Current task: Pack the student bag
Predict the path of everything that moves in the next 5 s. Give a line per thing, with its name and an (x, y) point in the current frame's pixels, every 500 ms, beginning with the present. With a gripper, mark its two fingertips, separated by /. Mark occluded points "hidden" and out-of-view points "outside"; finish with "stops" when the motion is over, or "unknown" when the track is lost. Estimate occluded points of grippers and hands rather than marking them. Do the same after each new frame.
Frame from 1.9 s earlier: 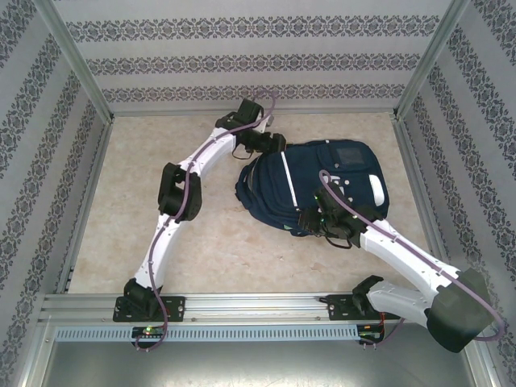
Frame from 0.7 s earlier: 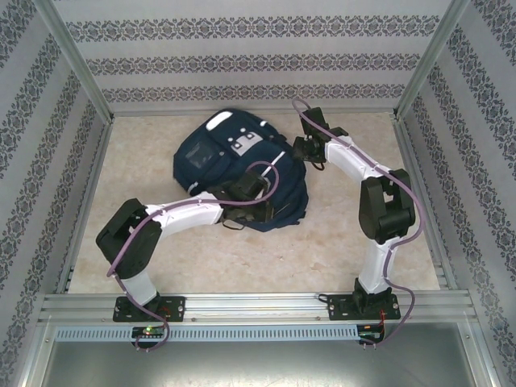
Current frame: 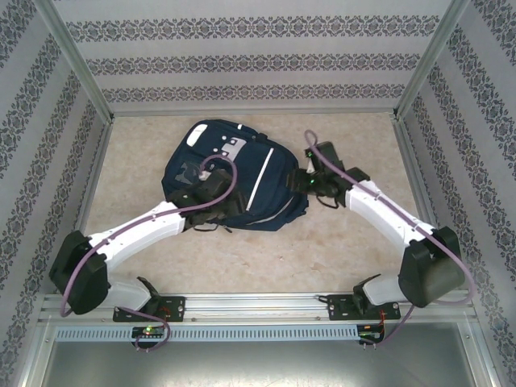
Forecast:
navy blue backpack: (235, 177) (235, 177) (235, 177) (235, 177) (235, 177) (235, 177) (234, 177) (232, 177) (225, 179) stops
robot's left gripper: (224, 206)/(241, 203) (193, 224)/(206, 213) (188, 222)/(200, 210) (190, 225)/(202, 214) (191, 225)/(203, 214) (200, 226)/(209, 214) (208, 216)/(208, 215) (202, 214)/(202, 214) (188, 213)/(189, 212) stops
robot's right gripper: (292, 181)/(304, 183) (242, 230)/(252, 225) (223, 241)/(231, 236) (226, 237)/(236, 233) (227, 231)/(227, 231) (227, 230)/(227, 230) (227, 231)/(227, 231) (249, 232)/(249, 232) (290, 229)/(290, 229) (245, 234)/(253, 231) (225, 240)/(235, 238)

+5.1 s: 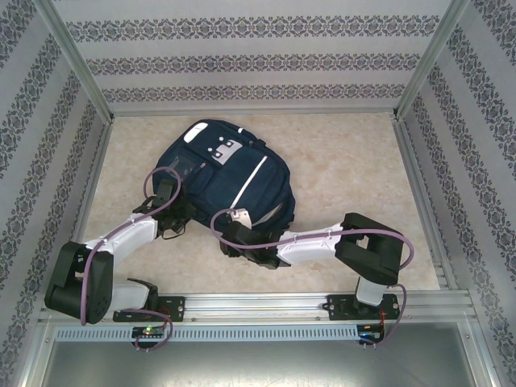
navy blue backpack: (223, 179) (223, 178) (223, 177) (222, 176) (223, 176) (219, 174) (215, 173) (214, 173) (212, 172) stops
robot's left gripper: (190, 213)/(190, 212) (190, 213)/(191, 212) (190, 212)/(191, 212) (190, 211)/(190, 210) (191, 211)/(191, 211) (190, 211)/(191, 210) (175, 200)/(176, 198) (194, 221)/(203, 209) (232, 229)/(243, 215) (230, 219)/(230, 218) (227, 220)/(228, 220)
robot's right gripper: (225, 239)/(235, 237) (229, 235)/(236, 234) (228, 233)/(238, 232) (235, 229)/(236, 229) (241, 229)/(241, 229) (271, 223)/(271, 223) (284, 217)/(284, 217) (275, 221)/(283, 219) (276, 215)/(285, 213) (265, 226)/(273, 223) (255, 218)/(262, 215)

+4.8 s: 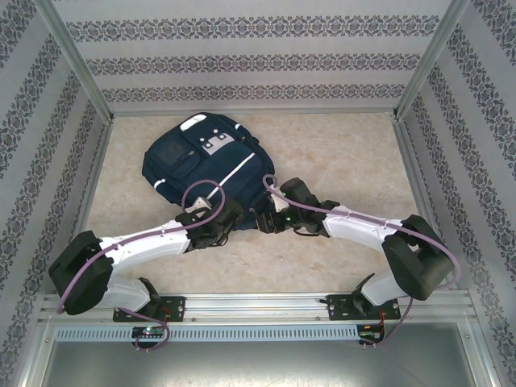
robot's right gripper: (258, 224)/(266, 222) (255, 214)/(262, 213) (249, 217)/(256, 214) (246, 216)/(254, 214) (250, 216)/(254, 215) (248, 220)/(254, 218) (248, 218)/(251, 217) (251, 218)/(251, 218) (251, 218)/(252, 217) (247, 215)/(250, 215) (248, 214)/(248, 214)

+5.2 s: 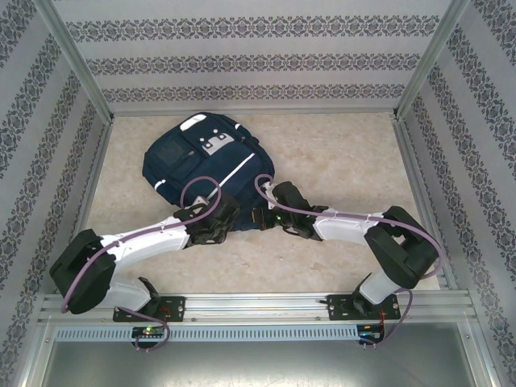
navy blue backpack: (210, 171) (206, 173) (202, 177) stops
robot's left gripper: (227, 220)/(227, 219) (197, 217)/(197, 216) (156, 216)/(165, 201) (193, 234)/(204, 218) (208, 224)/(212, 218) (201, 218)/(201, 217) (201, 218)/(201, 218) (201, 218)/(202, 217) (193, 219)/(194, 218) stops
robot's right gripper: (255, 214)/(255, 214) (266, 207)/(266, 207) (246, 213)/(246, 213) (242, 216)/(246, 214) (241, 223)/(247, 219) (231, 225)/(240, 220) (227, 223)/(235, 217) (229, 219)/(229, 219) (240, 209)/(240, 209) (222, 225)/(231, 217) (218, 220)/(223, 216)

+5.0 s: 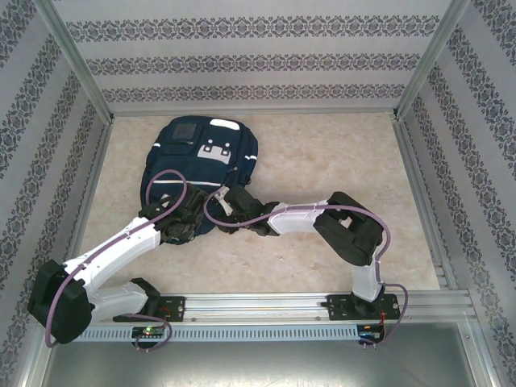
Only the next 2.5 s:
navy blue backpack: (198, 176) (198, 177) (202, 177) (208, 176) (214, 176) (219, 176)
robot's left gripper: (195, 220)/(195, 220) (193, 218)/(194, 217) (192, 216)/(192, 215) (195, 215)/(196, 215) (174, 196)/(198, 176) (128, 203)/(156, 194)
robot's right gripper: (218, 220)/(224, 216) (236, 209)/(236, 209) (252, 190)/(252, 190) (276, 174)/(286, 174) (296, 161)/(324, 162) (335, 183)/(365, 185)

